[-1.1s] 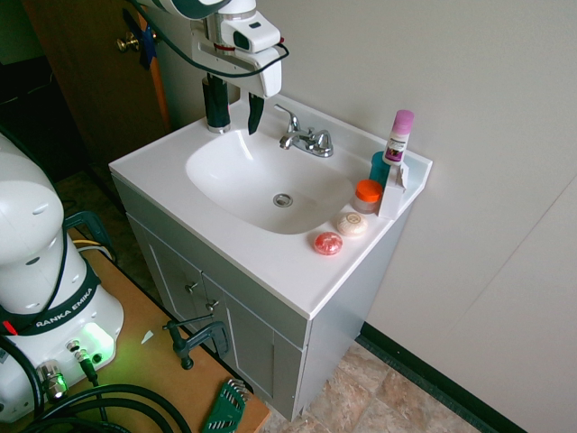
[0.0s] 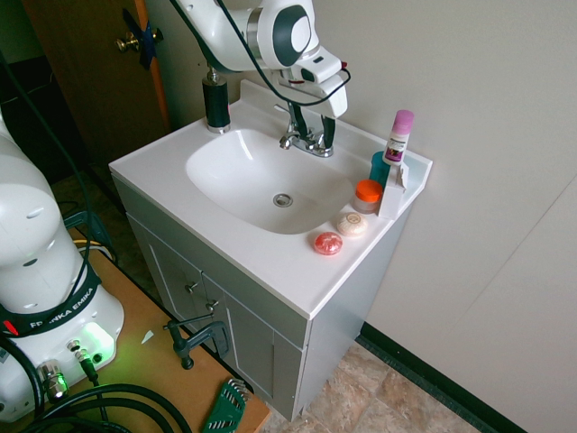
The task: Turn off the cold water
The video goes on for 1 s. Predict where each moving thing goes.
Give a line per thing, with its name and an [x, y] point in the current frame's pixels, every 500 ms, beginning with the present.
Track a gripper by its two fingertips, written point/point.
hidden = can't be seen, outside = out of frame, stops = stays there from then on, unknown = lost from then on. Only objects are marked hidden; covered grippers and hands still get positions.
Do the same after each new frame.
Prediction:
gripper: [328, 143]/[305, 131] [339, 157]/[317, 146] [362, 154]/[339, 144]

